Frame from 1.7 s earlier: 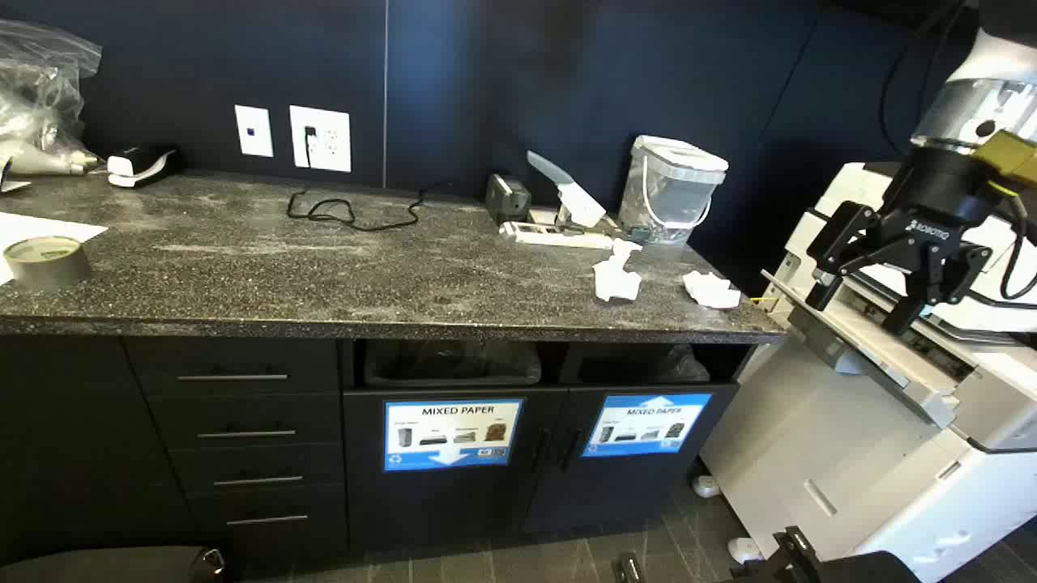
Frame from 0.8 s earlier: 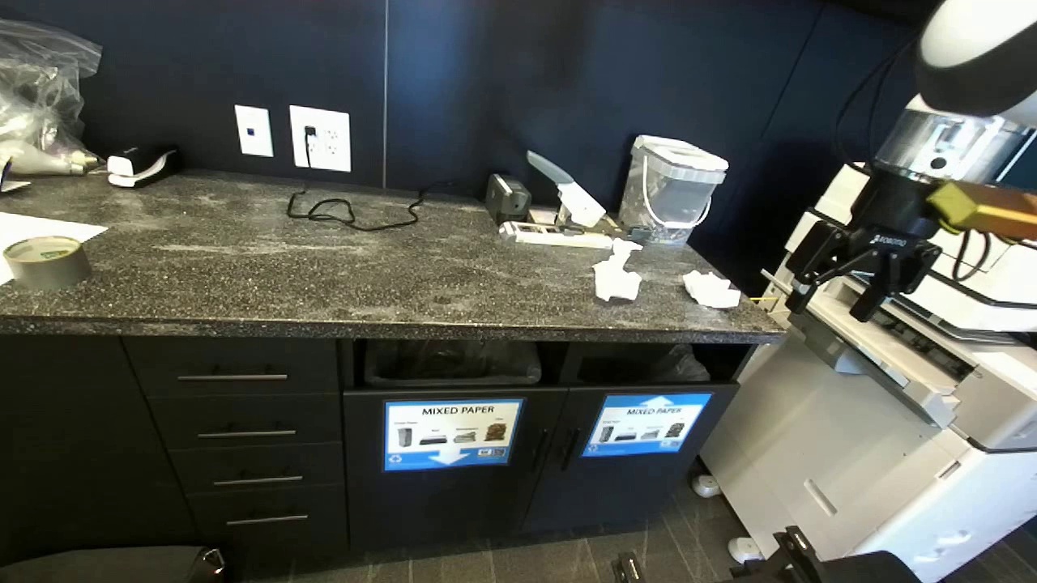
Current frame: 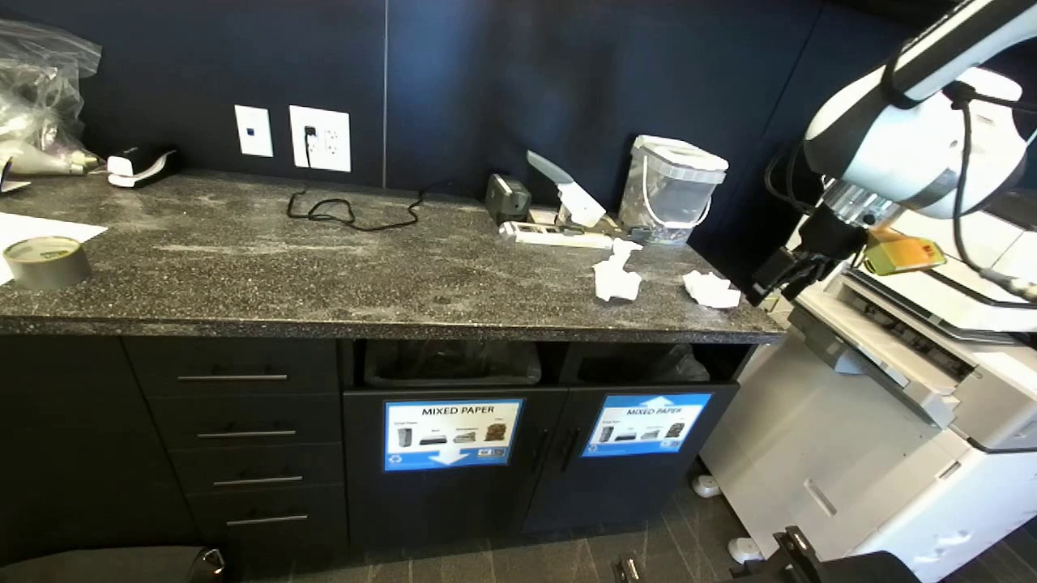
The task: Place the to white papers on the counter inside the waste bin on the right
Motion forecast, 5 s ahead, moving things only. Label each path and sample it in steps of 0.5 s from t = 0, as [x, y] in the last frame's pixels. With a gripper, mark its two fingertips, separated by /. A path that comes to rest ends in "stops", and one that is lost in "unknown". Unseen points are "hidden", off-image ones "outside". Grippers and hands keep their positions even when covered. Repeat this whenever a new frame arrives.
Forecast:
gripper: [787, 297]/[755, 303] [767, 288]/[748, 298] [752, 290]/[739, 302] [736, 280]/[726, 294] [724, 275]/[714, 290] [716, 279]/[707, 294] [716, 284]/[707, 299] [713, 289]/[706, 300] [709, 296]/[708, 298] [714, 302]/[712, 304] [717, 310]/[713, 312]

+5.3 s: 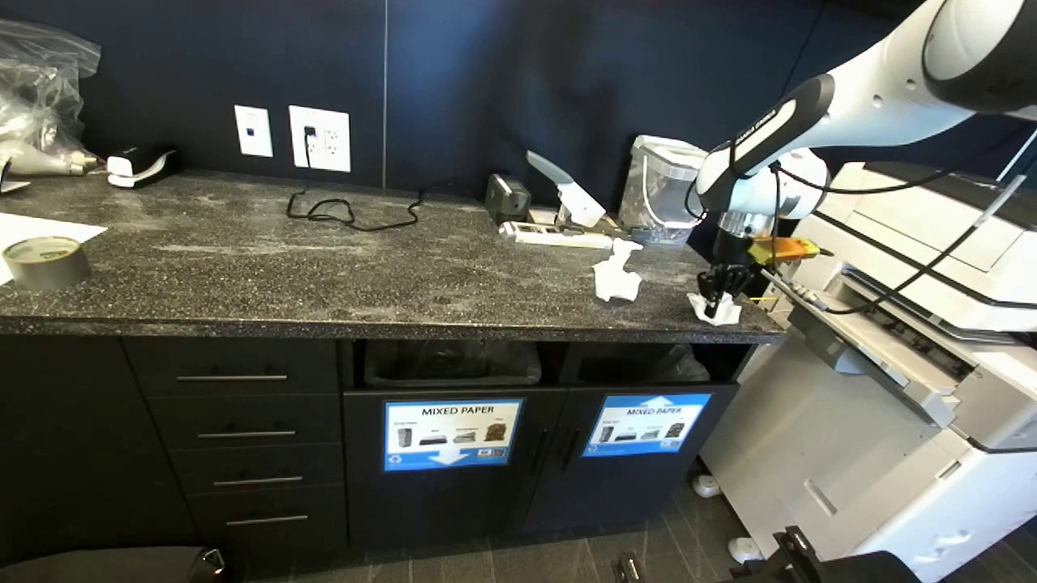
crumpled white paper: [715, 308] [704, 340] [690, 381] [670, 392] [658, 398] hidden [634, 369] [626, 368] [614, 361] [604, 361] hidden
gripper: [716, 315]/[712, 315] [706, 344]/[701, 344] [691, 386]/[685, 386] [667, 393]/[661, 393] [653, 397]/[647, 396] [641, 387]/[636, 385] [632, 380]/[628, 378] [617, 372]/[612, 371] [606, 365]/[602, 365] [601, 362]/[591, 362] [615, 365]/[587, 368]

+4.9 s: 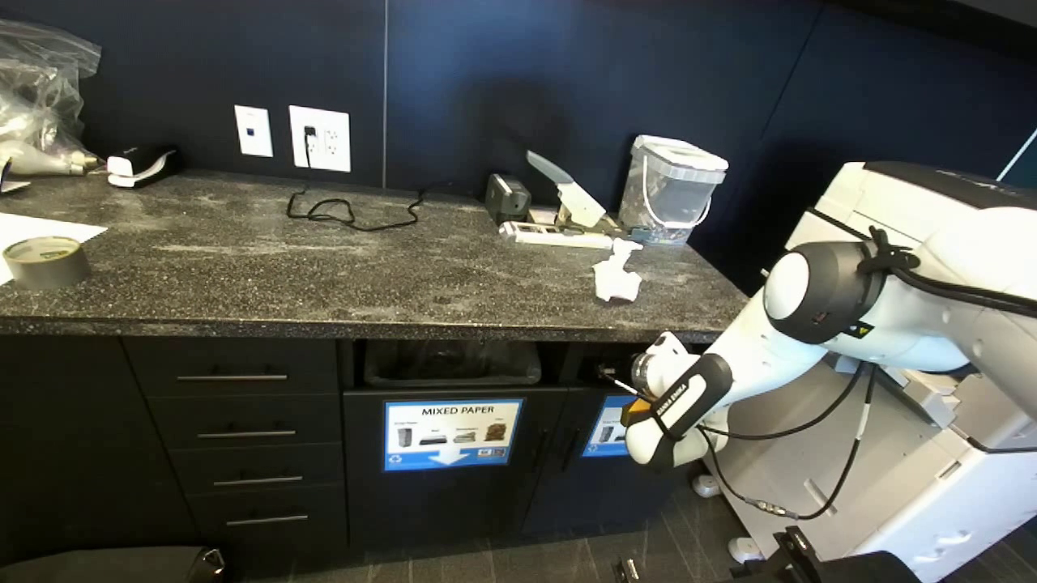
gripper: [612, 365]/[587, 367] [635, 360]/[603, 365] [645, 363]/[613, 370] [651, 371]/[620, 383] [662, 322]/[629, 333] [685, 266]/[649, 271] [662, 260]/[628, 261] [639, 262]/[608, 262] [627, 271]/[597, 272] [624, 275]/[596, 276] [613, 278]/[601, 278]

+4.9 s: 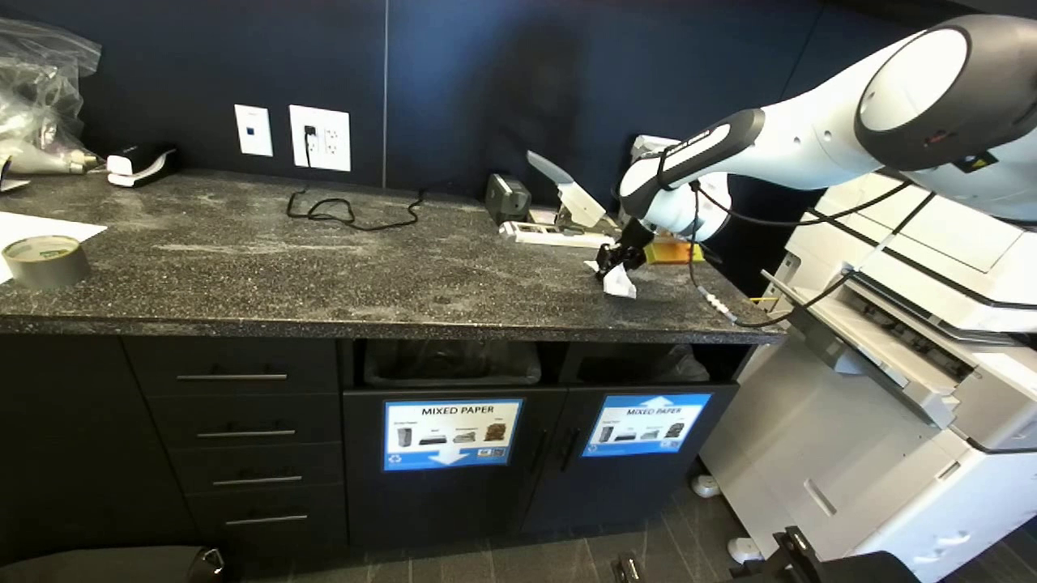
crumpled white paper: [612, 277] [622, 280] [646, 287] [680, 313] [690, 340] [671, 377] [658, 388] [649, 386] [640, 384] [636, 380] [633, 377]
gripper: [614, 277]/[600, 278] [614, 283]/[611, 283] [641, 295]/[637, 296] [673, 319]/[669, 320] [679, 343]/[674, 344] [663, 386]/[658, 386] [638, 392]/[634, 393] [629, 382]/[624, 383] [631, 368]/[627, 368] stops

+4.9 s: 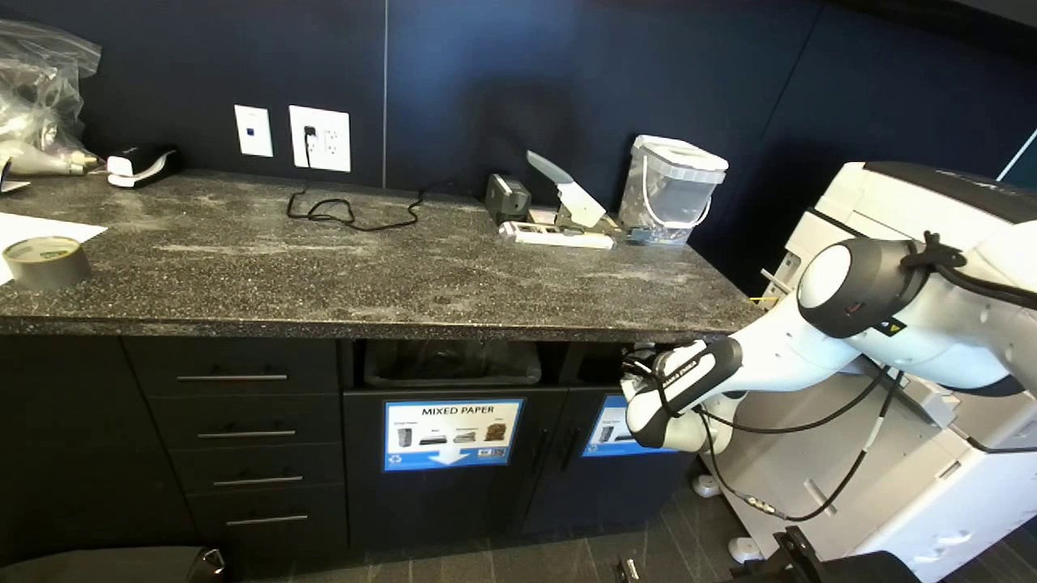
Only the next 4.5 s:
gripper: [629, 369]/[625, 368] [631, 364]/[622, 361] [640, 366]/[614, 356] [647, 362]/[616, 354] [649, 362]/[616, 362] [656, 368]/[624, 376] [698, 381]/[665, 394] [730, 368]/[686, 373] [782, 319]/[723, 315] [863, 276]/[796, 266]

